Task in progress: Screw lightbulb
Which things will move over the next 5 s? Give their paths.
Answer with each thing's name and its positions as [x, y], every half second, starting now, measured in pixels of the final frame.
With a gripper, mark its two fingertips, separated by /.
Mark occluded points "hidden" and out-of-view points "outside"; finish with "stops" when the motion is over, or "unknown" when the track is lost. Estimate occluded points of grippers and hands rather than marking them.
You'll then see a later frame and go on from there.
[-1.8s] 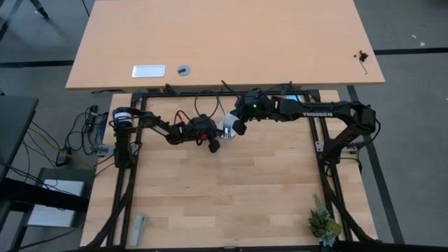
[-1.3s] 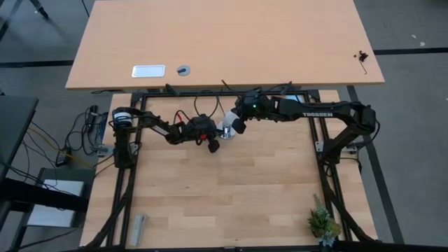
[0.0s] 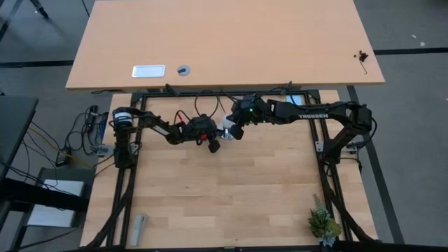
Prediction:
robot's left gripper: [223, 132]/[223, 133] [223, 132]/[223, 133] [223, 132]/[223, 133] [223, 132]/[223, 133] [223, 133]/[223, 133] [223, 134]/[224, 134] [225, 137]/[225, 137] [228, 140]/[229, 140] stops
robot's right gripper: [227, 120]/[227, 119] [228, 119]/[228, 118] [228, 118]/[228, 118] [227, 118]/[228, 117] [229, 114]/[231, 108] [230, 125]/[232, 114] [231, 127]/[232, 115] [232, 129]/[232, 118] [233, 130]/[233, 120] [231, 128]/[234, 121] [231, 127]/[231, 115]

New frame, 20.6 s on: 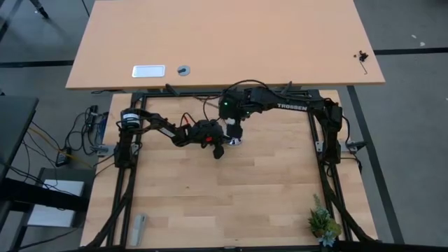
robot's right gripper: [228, 128]/[231, 114] [234, 135]/[230, 121] [230, 129]/[236, 119] [228, 130]/[229, 114] [234, 135]/[231, 121] [230, 131]/[236, 120] [232, 133]/[230, 116] [234, 135]/[231, 119] [234, 133]/[239, 123] [229, 132]/[232, 118] [232, 132]/[233, 119]

